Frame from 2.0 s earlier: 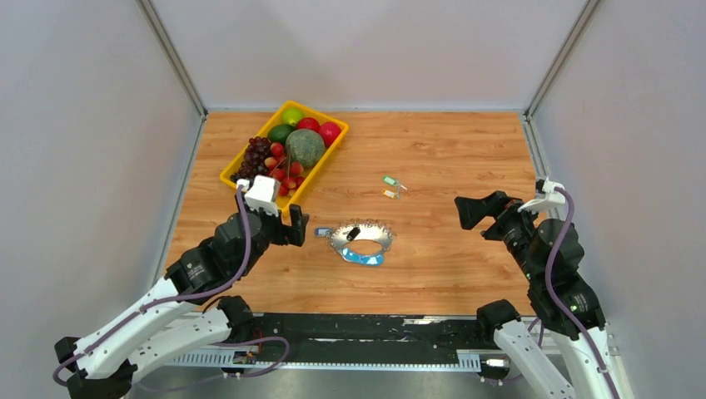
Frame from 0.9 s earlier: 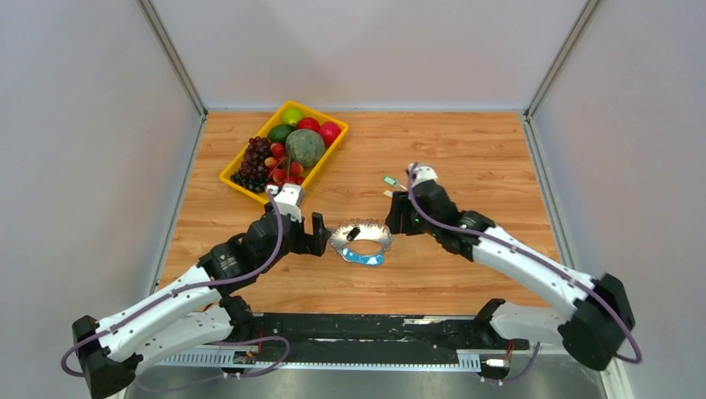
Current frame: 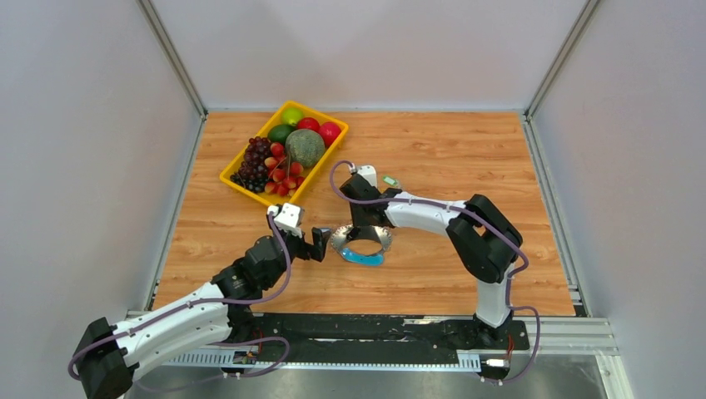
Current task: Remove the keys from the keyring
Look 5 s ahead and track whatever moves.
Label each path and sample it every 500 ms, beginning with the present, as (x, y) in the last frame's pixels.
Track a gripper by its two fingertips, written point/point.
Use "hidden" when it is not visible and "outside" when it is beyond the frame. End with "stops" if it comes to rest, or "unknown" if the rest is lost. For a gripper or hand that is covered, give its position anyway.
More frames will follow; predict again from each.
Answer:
large metal keyring with blue handle: (362, 242) (362, 242) (367, 242) (373, 227) (358, 229) (342, 230) (334, 234) (345, 244) (355, 255) (360, 259) (367, 273)
key with black tag: (353, 234) (353, 234) (360, 230) (367, 223) (356, 227) (343, 235) (335, 240) hidden hidden hidden hidden
robot's left gripper: (300, 221)/(329, 231) (304, 221)/(332, 233) (311, 222)/(338, 236) (313, 224)/(339, 239) (332, 236)/(349, 261) (336, 232)/(351, 261) (338, 239)/(344, 249) (340, 245)/(340, 245) (349, 251)/(349, 251) (350, 249)/(350, 249) (359, 255)/(359, 255)
robot's right gripper: (360, 217)/(370, 215) (369, 219)/(375, 218) (376, 216)/(376, 216) (379, 207)/(379, 207) (368, 204)/(368, 204) (350, 218)/(350, 218) (345, 223)/(345, 223) (361, 222)/(361, 222) (372, 222)/(384, 217) (389, 221)/(405, 215) (394, 225)/(411, 218)

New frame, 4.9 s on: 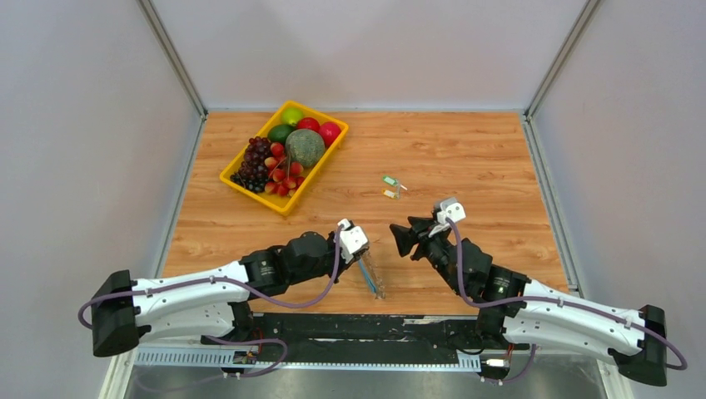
large metal keyring with blue handle: (370, 273) (356, 272) (351, 279) (358, 288) (358, 286) (354, 273) (366, 263) (360, 259) (357, 268) (356, 272) (349, 275)
robot's left gripper: (359, 256)/(359, 256) (347, 252)/(347, 252) (336, 259)/(336, 259) (338, 268)/(338, 268) (341, 271)/(341, 271) (340, 255)/(340, 255) (352, 240)/(352, 240) (353, 241)/(353, 241) (354, 249)/(354, 249) (353, 255)/(353, 255) (351, 255)/(351, 255)
robot's right gripper: (392, 225)/(408, 218) (397, 231)/(415, 221) (375, 251)/(391, 235) (357, 270)/(362, 254) (357, 273)/(360, 258) (362, 272)/(367, 253) (358, 264)/(373, 240) (378, 243)/(397, 223) (375, 251)/(384, 236) (364, 259)/(367, 252) (358, 266)/(359, 265)

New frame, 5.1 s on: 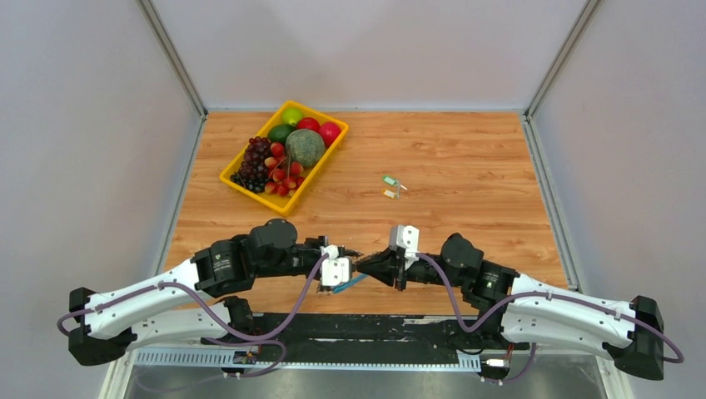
robot's right gripper: (357, 268)/(358, 266) (359, 269)/(360, 261) (360, 264)/(362, 255) (358, 260)/(359, 257) (368, 255)/(368, 255) (367, 254)/(367, 254) (366, 259)/(366, 259) (358, 261)/(358, 261) (356, 264)/(356, 264) (360, 264)/(360, 264) (361, 257)/(361, 257)

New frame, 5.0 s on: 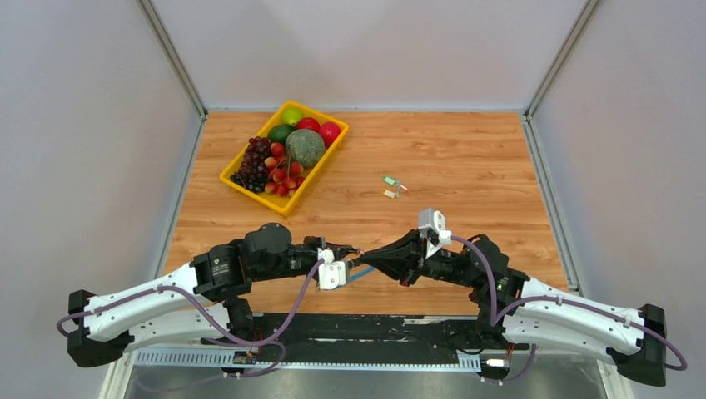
robot's left gripper: (351, 249)/(351, 249) (352, 250)/(352, 250) (351, 247)/(351, 247) (346, 246)/(346, 246) (343, 245)/(343, 245) (340, 246)/(340, 246) (339, 248)/(339, 248) (336, 252)/(336, 252) (336, 247)/(336, 247) (334, 232)/(334, 232) (335, 233)/(335, 233)
robot's right gripper: (361, 257)/(361, 257) (359, 257)/(359, 257) (353, 262)/(353, 262) (354, 265)/(354, 265) (349, 268)/(349, 268) (344, 271)/(344, 271) (343, 273)/(343, 273) (342, 278)/(342, 278) (348, 283)/(348, 282) (358, 294)/(359, 286) (353, 265)/(360, 249)

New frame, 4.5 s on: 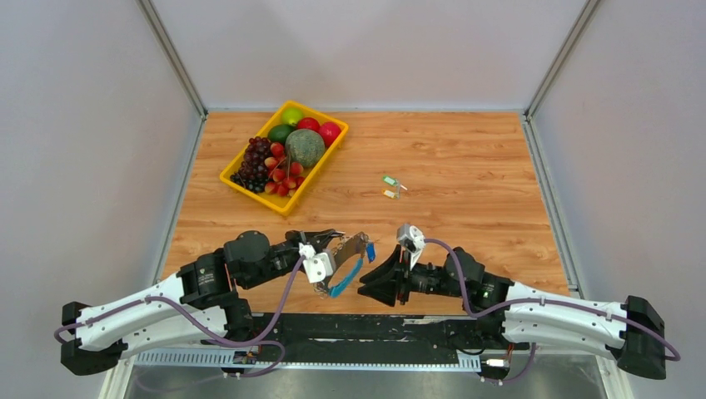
robot's right gripper: (358, 289)/(360, 280) (353, 260)/(361, 243) (357, 251)/(366, 232) (355, 248)/(362, 230) (348, 247)/(352, 235) (344, 246)/(346, 238) (347, 242)/(347, 242) (357, 243)/(357, 243) (354, 242)/(354, 242) (352, 243)/(352, 243) (350, 247)/(350, 247)

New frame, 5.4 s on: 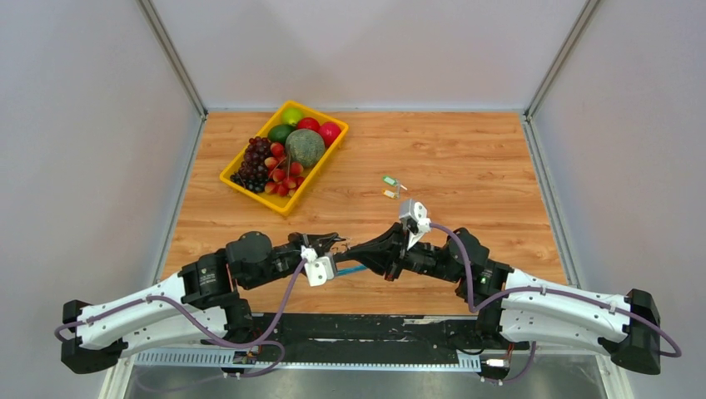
large metal keyring with blue handle: (349, 260) (347, 261) (345, 263) (344, 265) (345, 269) (345, 272) (346, 273) (348, 274) (349, 275) (333, 268) (338, 263)
robot's left gripper: (337, 235)/(337, 235) (334, 236)/(334, 236) (336, 237)/(336, 237) (340, 237)/(342, 244) (349, 248)/(350, 261) (351, 252)/(351, 260) (348, 247)/(348, 247) (347, 245)/(347, 245) (350, 250)/(350, 250) (347, 245)/(347, 245) (335, 234)/(335, 234)
robot's right gripper: (347, 252)/(347, 252) (344, 259)/(344, 259) (347, 258)/(347, 258) (351, 261)/(351, 261) (351, 265)/(351, 265) (351, 257)/(351, 257) (352, 257)/(352, 257) (354, 258)/(354, 258) (349, 255)/(349, 255) (341, 259)/(341, 259) (346, 268)/(346, 268)

